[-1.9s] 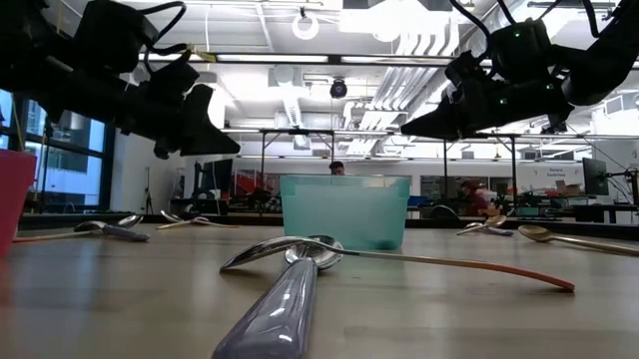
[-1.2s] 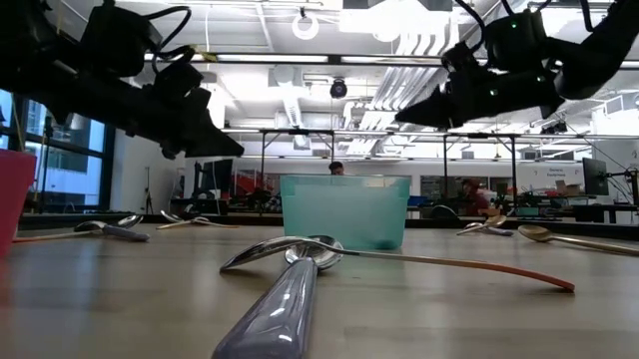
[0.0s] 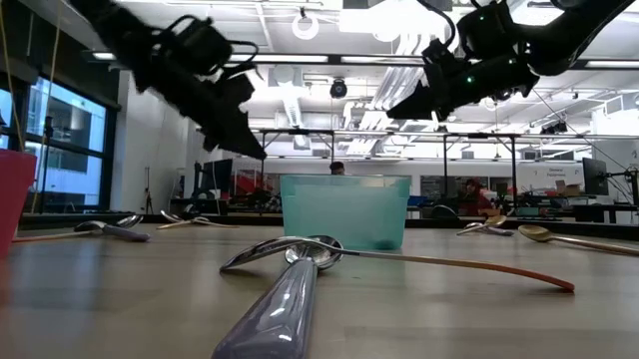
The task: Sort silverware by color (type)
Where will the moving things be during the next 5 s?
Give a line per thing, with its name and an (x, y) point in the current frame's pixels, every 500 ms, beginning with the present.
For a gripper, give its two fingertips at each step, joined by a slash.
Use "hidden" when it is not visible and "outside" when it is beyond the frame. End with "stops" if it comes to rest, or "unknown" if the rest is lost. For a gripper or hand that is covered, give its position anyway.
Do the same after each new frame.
robot's left gripper: (264, 156)/(264, 156) (240, 152)/(240, 152) (235, 189)/(235, 188) (226, 207)/(225, 208) (225, 208)/(223, 208) (225, 213)/(223, 214) (227, 213)/(226, 214) (236, 214)/(233, 215) (238, 209)/(237, 211) (238, 190)/(238, 190) (228, 189)/(228, 189)

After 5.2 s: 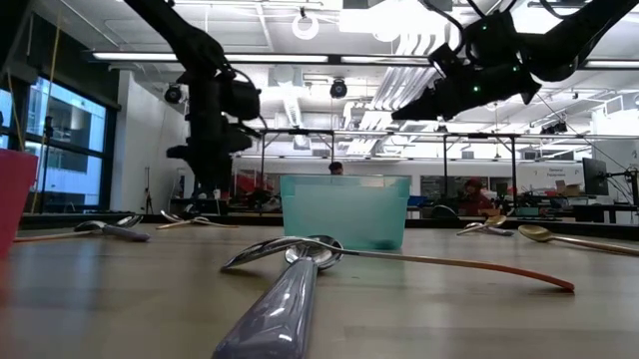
robot's left gripper: (209, 193)/(209, 193) (206, 205)/(206, 205) (198, 215)/(198, 215) (196, 213)/(196, 213) (196, 214)/(196, 214) (213, 199)/(213, 199) (225, 214)/(224, 216) (214, 218)/(211, 221) stops

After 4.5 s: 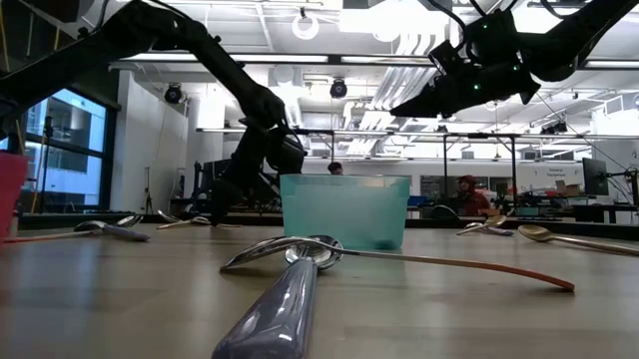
silver spoon with red handle: (197, 220) (200, 216) (204, 212) (225, 215) (250, 220) (265, 224) (268, 224) (267, 225) (261, 220) (251, 183) (210, 120)
robot's left gripper: (214, 221)/(212, 223) (210, 219)/(210, 219) (216, 210)/(216, 210) (230, 186)/(230, 186) (237, 162)/(237, 162) (250, 182)/(250, 182) (266, 215)/(265, 216) (268, 225)/(264, 226) (260, 227)/(260, 227) (250, 179)/(250, 179) (233, 119)/(233, 119)

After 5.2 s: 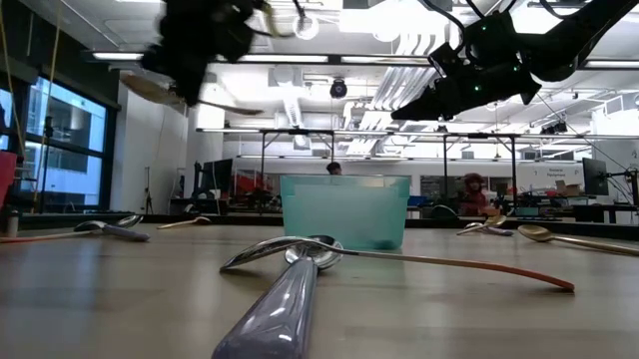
silver spoon with red handle: (188, 99) (85, 98) (2, 98) hidden (3, 146) (1, 147) hidden hidden hidden hidden hidden
robot's left gripper: (190, 106)/(190, 106) (21, 46)/(22, 46) outside outside outside outside outside outside outside (145, 67)/(145, 67) (286, 113)/(286, 113)
robot's right gripper: (391, 116)/(391, 116) (387, 105)/(387, 105) (386, 99)/(386, 99) (386, 99)/(386, 99) (387, 99)/(387, 99) (387, 99)/(387, 99) (385, 103)/(385, 103) (385, 103)/(385, 103) (385, 100)/(385, 100) (383, 111)/(383, 111) (379, 131)/(379, 131)

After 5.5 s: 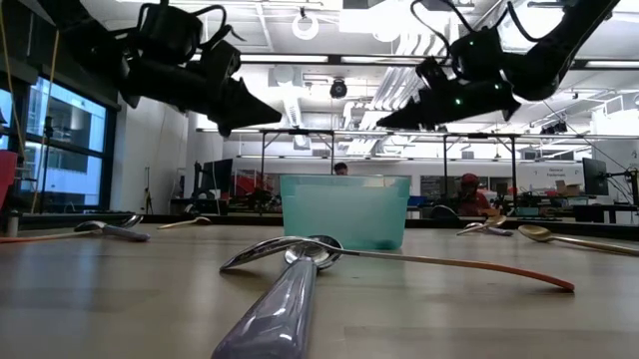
gold spoon: (484, 225) (484, 225) (484, 225) (484, 225) (484, 225) (484, 225) (484, 225) (484, 227) (483, 223) (445, 181) hidden
robot's left gripper: (281, 117)/(281, 117) (280, 121)/(280, 121) (276, 129)/(276, 129) (240, 152)/(240, 152) stops
robot's right gripper: (377, 123)/(377, 123) (368, 132)/(368, 133) (369, 138)/(373, 138) (375, 144)/(378, 144) (417, 165)/(420, 164) (457, 196)/(456, 194) (484, 227)/(476, 223) (485, 237)/(480, 235) (482, 227)/(482, 226) (443, 185)/(443, 185) (354, 171)/(354, 171)

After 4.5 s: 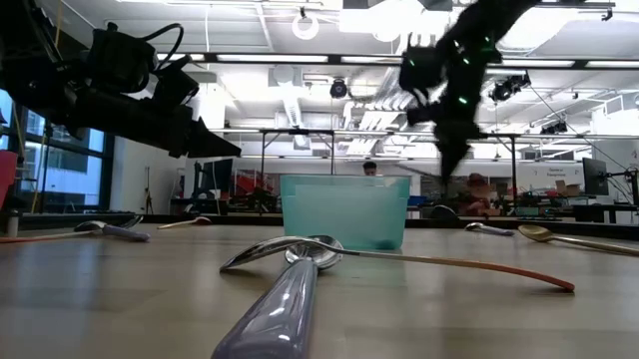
robot's left gripper: (241, 152)/(241, 152) (241, 152)/(241, 152) (241, 152)/(241, 152) (241, 152)/(241, 152) (238, 160)/(238, 160) (240, 163)/(240, 163) (224, 193)/(224, 193) (153, 206)/(145, 208) (139, 212)/(124, 214) (126, 241)/(110, 244) (126, 237)/(120, 238)
robot's right gripper: (443, 185)/(443, 185) (354, 171)/(354, 171) (353, 203)/(353, 203) (355, 201)/(357, 200) (328, 161)/(328, 161) (321, 153)/(321, 153) (391, 124)/(391, 124) (428, 133)/(428, 133) stops

